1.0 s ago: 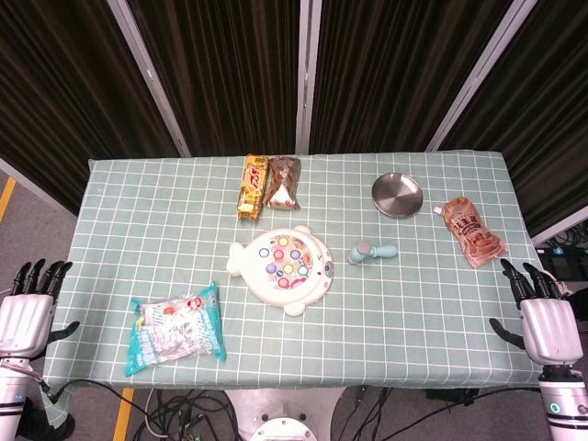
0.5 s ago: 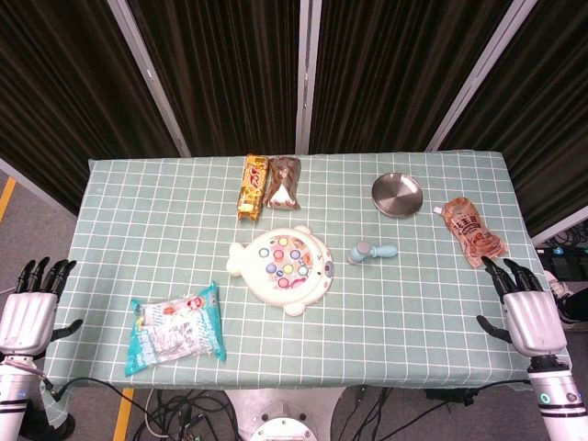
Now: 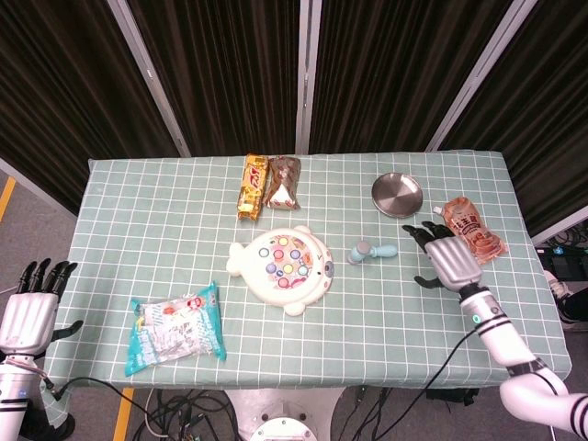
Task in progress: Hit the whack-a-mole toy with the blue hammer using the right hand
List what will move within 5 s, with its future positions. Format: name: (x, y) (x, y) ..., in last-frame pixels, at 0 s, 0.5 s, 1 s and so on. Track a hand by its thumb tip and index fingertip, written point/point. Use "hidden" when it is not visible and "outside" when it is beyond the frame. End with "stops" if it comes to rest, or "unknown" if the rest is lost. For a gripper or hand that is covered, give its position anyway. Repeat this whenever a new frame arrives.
blue toy hammer: (371, 252) (371, 252) (371, 252) (371, 252) (371, 252) (368, 251) (367, 246) (324, 259) (313, 255) (300, 258) (287, 258)
left hand: (82, 322)/(76, 265) (83, 322)/(78, 264) (82, 324)/(77, 266) (81, 324)/(75, 266) (81, 324)/(75, 266) (79, 325)/(73, 267) (76, 325)/(70, 267) (74, 327)/(66, 269) (71, 329)/(63, 272) (69, 331)/(61, 274) (67, 334)/(57, 277)
right hand: (415, 278)/(403, 227) (382, 265)/(373, 234) (370, 260)/(363, 239) (369, 259)/(364, 241) (367, 258)/(364, 241) (365, 257)/(362, 240) (365, 254)/(359, 236) (326, 264)/(314, 246) (314, 261)/(302, 244) (302, 263)/(288, 246) (290, 264)/(275, 247)

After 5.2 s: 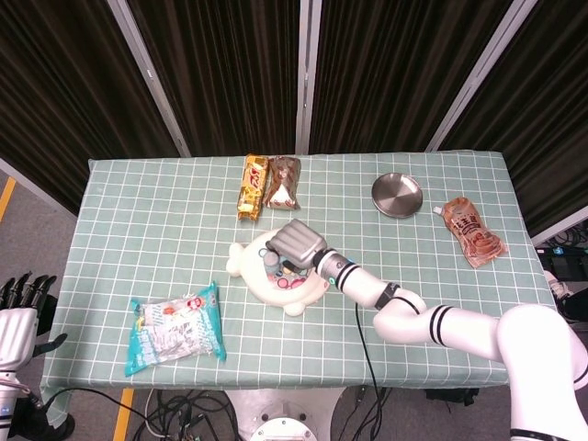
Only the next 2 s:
blue toy hammer: (282, 258) (315, 247) (359, 250) (367, 256) (368, 256)
left hand: (66, 335)/(55, 277) (70, 333)/(60, 275) (74, 331)/(66, 273) stops
right hand: (285, 264)/(269, 247) (316, 253)/(305, 236) (358, 255)/(352, 237) (365, 261)/(358, 244) (367, 261)/(356, 244)

